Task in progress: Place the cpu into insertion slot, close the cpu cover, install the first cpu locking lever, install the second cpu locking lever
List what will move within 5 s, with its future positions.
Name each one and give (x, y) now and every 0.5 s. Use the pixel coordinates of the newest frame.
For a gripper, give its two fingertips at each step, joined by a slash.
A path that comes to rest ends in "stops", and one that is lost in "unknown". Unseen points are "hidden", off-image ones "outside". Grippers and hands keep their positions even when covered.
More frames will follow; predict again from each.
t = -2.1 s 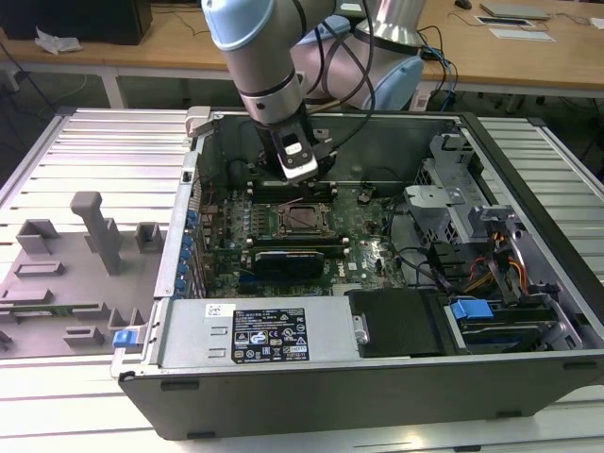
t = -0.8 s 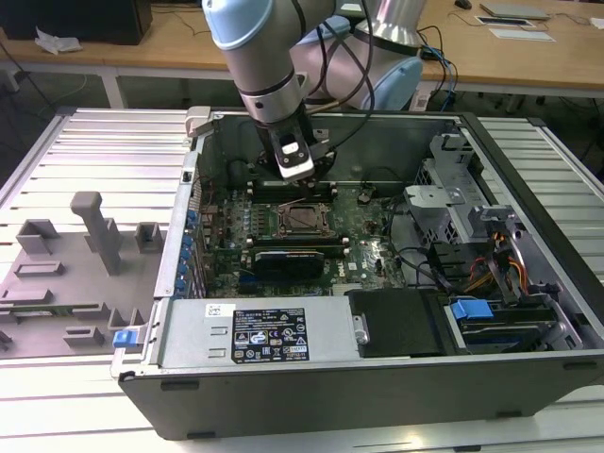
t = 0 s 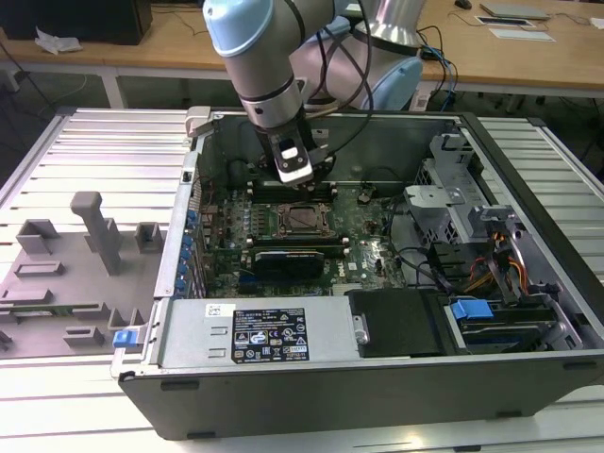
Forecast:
gripper: (310, 198)/(309, 198) (310, 199)/(310, 199) (310, 201)/(309, 201) (310, 202)/(310, 202) (311, 202)/(311, 202) (311, 197)/(311, 197) (312, 189)/(312, 189) (313, 180)/(313, 180) (313, 178)/(313, 178) (307, 180)/(306, 180) (297, 183)/(297, 183)

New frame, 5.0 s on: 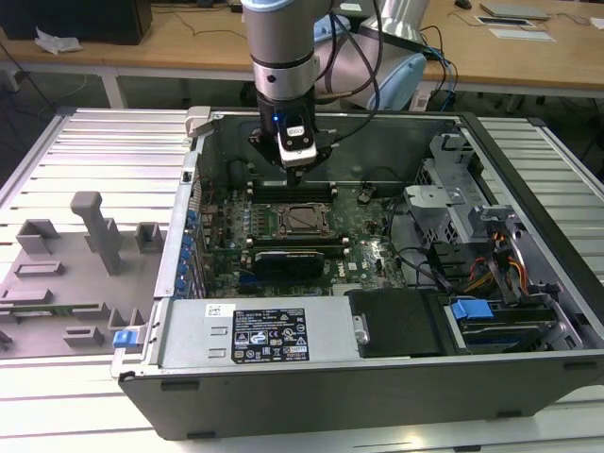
gripper: (297, 183)/(297, 183) (295, 184)/(295, 184) (292, 187)/(292, 187) (292, 189)/(292, 189) (295, 190)/(295, 190) (295, 191)/(295, 191) (302, 192)/(302, 192) (302, 194)/(302, 194) (303, 201)/(302, 201) (301, 207)/(301, 207) (299, 208)/(299, 208)

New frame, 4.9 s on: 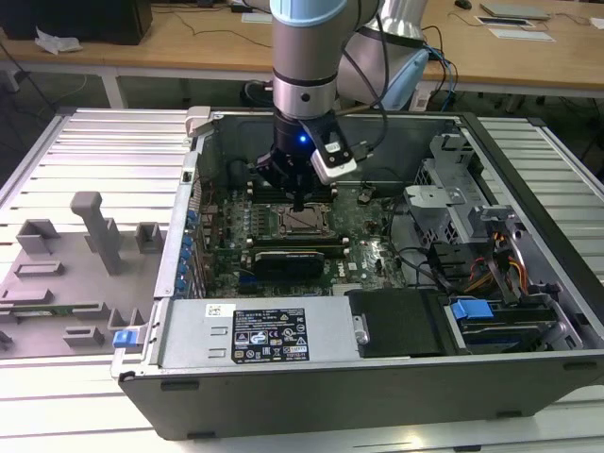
gripper: (299, 208)/(299, 208) (302, 210)/(302, 210) (305, 211)/(304, 211) (305, 209)/(305, 209) (305, 209)/(305, 209) (305, 209)/(305, 209) (305, 209)/(305, 209) (305, 212)/(305, 212) (306, 210)/(305, 210) (307, 216)/(306, 216) (307, 222)/(307, 222)

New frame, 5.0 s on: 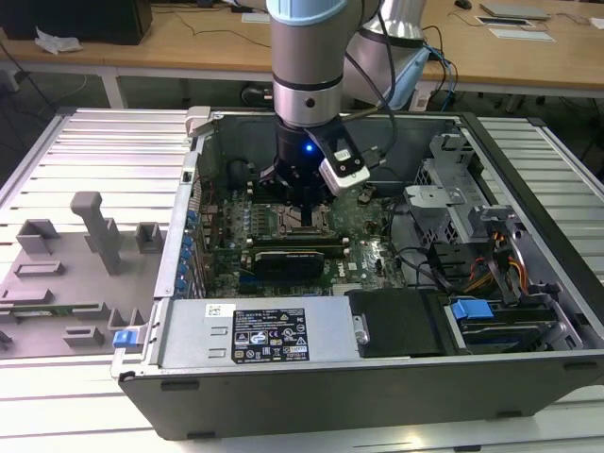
gripper: (307, 222)/(307, 222) (301, 222)/(300, 222) (300, 223)/(299, 223) (294, 228)/(294, 228) (293, 227)/(292, 227) (292, 230)/(291, 230) (289, 229)/(289, 229) (286, 230)/(285, 230) (283, 231)/(283, 231) (281, 233)/(281, 233) (279, 234)/(279, 234)

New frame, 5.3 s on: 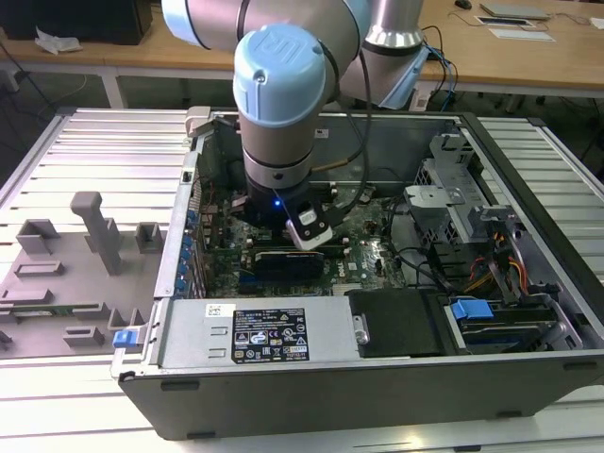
gripper: (278, 234)/(278, 234) (277, 234)/(277, 234) (277, 232)/(277, 232) (277, 221)/(277, 221) (277, 219)/(277, 219) (284, 222)/(283, 222) (303, 222)/(302, 222) (308, 217)/(308, 217) (308, 212)/(308, 212) (308, 209)/(307, 209) (308, 206)/(308, 206)

